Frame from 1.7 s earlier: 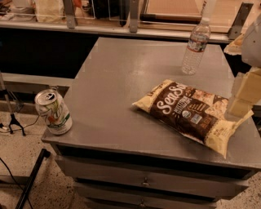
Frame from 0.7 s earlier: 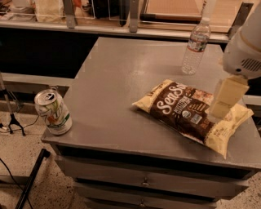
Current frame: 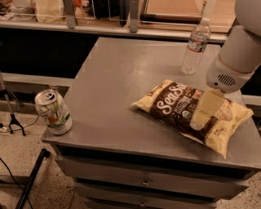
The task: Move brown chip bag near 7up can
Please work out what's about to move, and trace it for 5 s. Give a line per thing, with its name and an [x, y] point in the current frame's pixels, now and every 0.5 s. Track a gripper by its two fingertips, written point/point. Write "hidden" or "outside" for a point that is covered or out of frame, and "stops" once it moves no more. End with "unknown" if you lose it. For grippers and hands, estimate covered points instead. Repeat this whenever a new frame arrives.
brown chip bag: [193, 113] [193, 113] [193, 114] [193, 114] [193, 113] [192, 112] [192, 110] [191, 104] [188, 89] [175, 72] [153, 65]
robot gripper: [195, 128]/[208, 80] [192, 131]/[206, 84] [190, 133]/[205, 87] [189, 135]/[204, 90] [188, 132]/[201, 97] [187, 127]/[196, 107] [187, 124]/[193, 111] [187, 116]/[192, 107] [186, 98]/[190, 90] [175, 82]/[179, 74] [156, 74]/[160, 66]

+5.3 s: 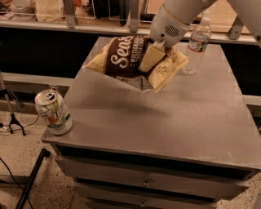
brown chip bag: [137, 62] [124, 68] [114, 73] [105, 77] [101, 80] [99, 81] [97, 82] [98, 85] stops
robot gripper: [142, 71]/[146, 63] [129, 75]/[132, 67] [119, 80]/[122, 72] [110, 84]/[113, 75] [105, 86]/[109, 77] [103, 87]/[106, 79] [101, 89]/[104, 80] [99, 96]/[106, 67] [100, 98]/[109, 58] [102, 90]/[111, 47] [103, 70]/[113, 29]

